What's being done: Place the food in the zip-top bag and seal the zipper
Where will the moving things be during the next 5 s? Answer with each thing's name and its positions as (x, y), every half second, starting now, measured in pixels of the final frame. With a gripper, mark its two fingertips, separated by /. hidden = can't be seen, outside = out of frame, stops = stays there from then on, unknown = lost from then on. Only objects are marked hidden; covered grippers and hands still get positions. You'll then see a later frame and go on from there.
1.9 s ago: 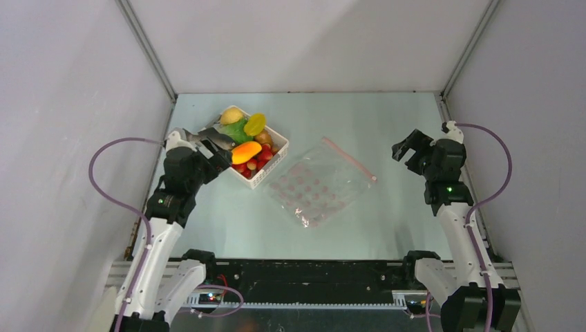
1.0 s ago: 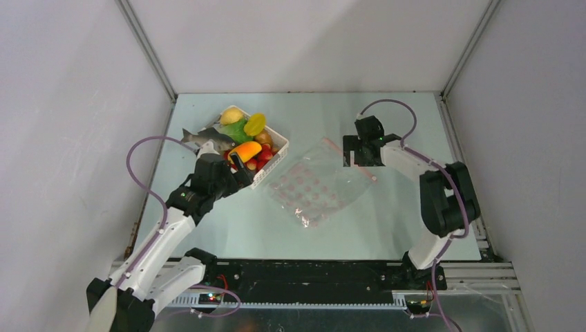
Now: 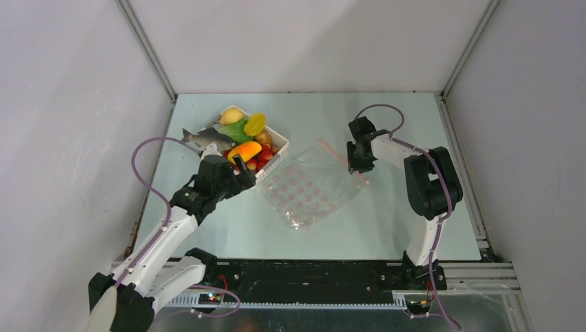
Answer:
clear zip-top bag with pink dots: (313, 184) (305, 191) (293, 195) (276, 203) (272, 206) (268, 210) (268, 210) (285, 177) (309, 137) (319, 158) (318, 169)
robot's left gripper: (232, 188)/(254, 177) (236, 187)/(258, 178) (264, 172)/(284, 167) (284, 178)/(304, 173) (293, 182)/(307, 179) (294, 186)/(304, 185) (302, 189)/(302, 189) (309, 162)/(309, 162) (320, 124)/(320, 124) (313, 161)/(313, 161) (319, 160)/(319, 160)
robot's right gripper: (352, 172)/(359, 172) (347, 174)/(347, 174) (334, 178)/(334, 178) (309, 197)/(309, 197) (304, 198)/(304, 198) (301, 199)/(301, 199) (297, 202)/(312, 187) (317, 170)/(344, 160) (348, 152)/(378, 149) (343, 149)/(371, 150) (332, 144)/(356, 150)

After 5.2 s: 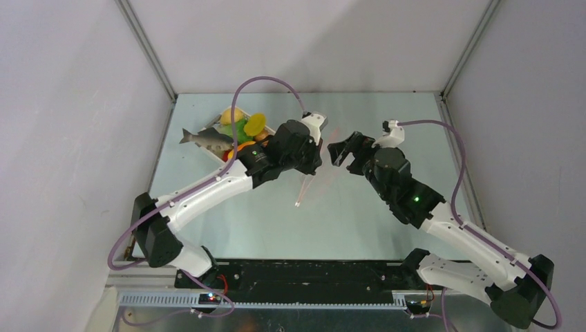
clear zip-top bag with pink dots: (317, 171) (316, 171) (315, 171) (314, 170) (317, 169) (323, 168) (329, 168) (338, 170) (347, 171) (358, 175) (362, 176)
robot's left gripper: (321, 163)/(321, 163) (320, 162)/(320, 162) (317, 155)/(317, 155) (327, 162)/(327, 162) (323, 158)/(323, 158) (316, 153)/(316, 153) (304, 146)/(304, 146) (307, 152)/(311, 154) (314, 148)/(336, 159) (283, 141)/(307, 150) (233, 148)/(257, 146)
robot's right gripper: (330, 145)/(353, 151) (325, 155)/(348, 162) (330, 160)/(352, 167) (325, 156)/(348, 163) (333, 155)/(349, 162) (339, 158)/(344, 160) (354, 165)/(354, 165) (353, 167)/(353, 167) (364, 140)/(364, 140) (367, 154)/(367, 154) (364, 157)/(364, 157)

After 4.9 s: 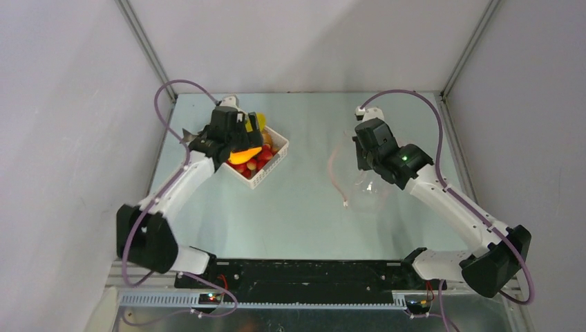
clear zip-top bag with pink dots: (362, 176) (362, 176) (362, 176) (362, 176) (359, 175) (350, 177) (342, 177) (339, 172) (336, 168) stops
orange toy mango: (244, 152) (245, 152) (246, 153) (248, 145) (283, 141) (322, 144) (331, 147) (329, 156) (343, 187) (335, 187) (328, 189)
robot's left gripper: (238, 143)/(262, 138) (232, 146)/(256, 151) (237, 155)/(255, 161) (238, 155)/(252, 158) (287, 148)/(300, 156) (329, 154)/(337, 157) (328, 162)/(338, 163) (321, 165)/(336, 167) (317, 162)/(335, 169) (286, 150)/(310, 155) (245, 135)/(270, 131)
robot's right gripper: (364, 156)/(364, 156) (363, 158)/(363, 158) (363, 158)/(363, 158) (363, 159)/(363, 159) (358, 158)/(358, 158) (345, 160)/(345, 160) (341, 158)/(341, 158) (338, 156)/(338, 156) (339, 156)/(339, 156) (343, 155)/(343, 155) (344, 153)/(344, 153)

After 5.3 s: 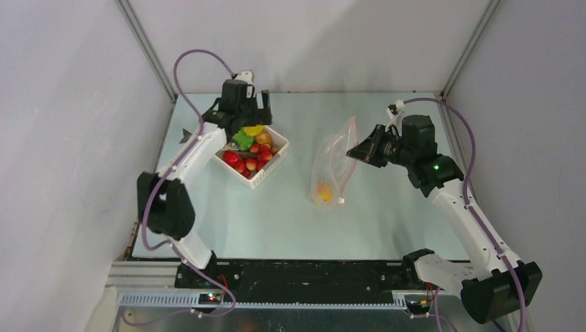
clear zip-top bag with pink dots: (334, 165) (337, 166) (339, 166) (351, 162) (362, 165) (360, 169) (352, 171) (342, 170) (337, 169) stops
orange toy mango: (324, 192) (326, 192) (326, 193) (342, 187) (370, 183) (376, 183) (369, 183) (359, 188) (353, 192) stops
yellow toy starfruit: (255, 124) (254, 125) (253, 127) (249, 122) (275, 122) (303, 129) (321, 138) (321, 145) (324, 159) (334, 177) (341, 181)
robot's left gripper: (246, 118)/(270, 116) (243, 120)/(266, 121) (250, 124)/(262, 124) (249, 121)/(262, 121) (259, 110)/(272, 109) (302, 118)/(312, 120) (326, 133)/(334, 133) (321, 139)/(332, 137) (310, 145)/(327, 142) (310, 142)/(332, 144) (281, 132)/(306, 133)
robot's right gripper: (348, 153)/(348, 153) (353, 157)/(353, 157) (355, 157)/(355, 157) (366, 154)/(366, 154) (369, 146)/(369, 146) (347, 156)/(347, 156) (339, 156)/(339, 156) (334, 155)/(334, 155) (329, 152)/(329, 152) (335, 149)/(335, 149) (346, 148)/(346, 148)

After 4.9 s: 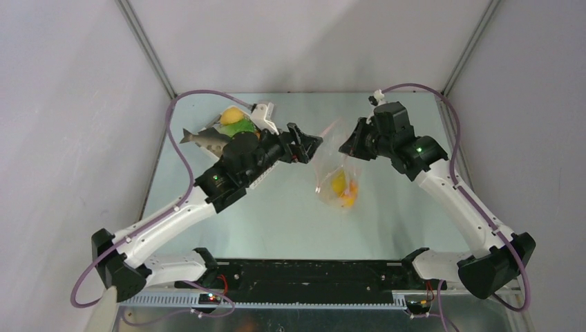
clear zip-top bag with pink dots: (337, 166) (346, 165) (348, 165) (349, 165) (350, 165) (351, 165) (349, 166) (341, 169) (339, 175) (339, 179) (342, 171)
yellow toy starfruit: (339, 183) (345, 178) (348, 177) (349, 176) (349, 176) (350, 175) (349, 175) (340, 174) (336, 178) (336, 187) (345, 176)
gray toy fish: (209, 139) (209, 139) (209, 139) (210, 140) (211, 140) (211, 137) (225, 126) (304, 119) (335, 134) (334, 152) (342, 188)
robot's left gripper: (297, 134)/(320, 138) (223, 137)/(246, 123) (203, 143)/(220, 124) (207, 145)/(222, 127) (212, 145)/(219, 136) (208, 139)/(210, 135) (226, 119)/(230, 116) (312, 122)/(315, 125) (339, 131)/(343, 134) (335, 149)/(340, 151) (321, 143)/(345, 158)
robot's right gripper: (341, 149)/(341, 149) (356, 148)/(356, 148) (359, 150)/(359, 150) (362, 151)/(362, 151) (362, 151)/(362, 151) (362, 152)/(362, 152) (360, 153)/(360, 153) (346, 158)/(346, 158) (340, 161)/(340, 161) (346, 154)/(346, 154) (347, 151)/(347, 151)

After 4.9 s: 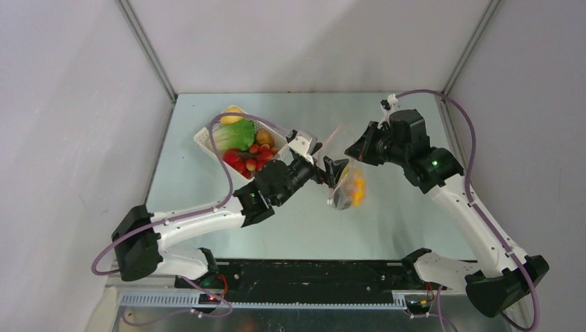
pale yellow round toy fruit: (232, 116) hidden hidden hidden (232, 116) (232, 114) (232, 112) (248, 117) (277, 126) (306, 135) (325, 149)
robot's left gripper: (323, 144)/(347, 159) (285, 128)/(314, 133) (229, 124)/(254, 117) (217, 118)/(239, 109) (220, 120)/(240, 111) (223, 123)/(242, 114) (225, 123)/(242, 114) (220, 119)/(239, 108) (222, 120)/(241, 111) (278, 110)/(298, 118) (337, 149)/(348, 170)
robot's right gripper: (347, 151)/(347, 151) (350, 151)/(350, 151) (353, 152)/(353, 152) (357, 151)/(357, 151) (358, 151)/(358, 151) (359, 151)/(359, 151) (359, 151)/(359, 151) (359, 152)/(359, 152) (358, 152)/(358, 152) (356, 153)/(356, 153) (351, 155)/(351, 155)

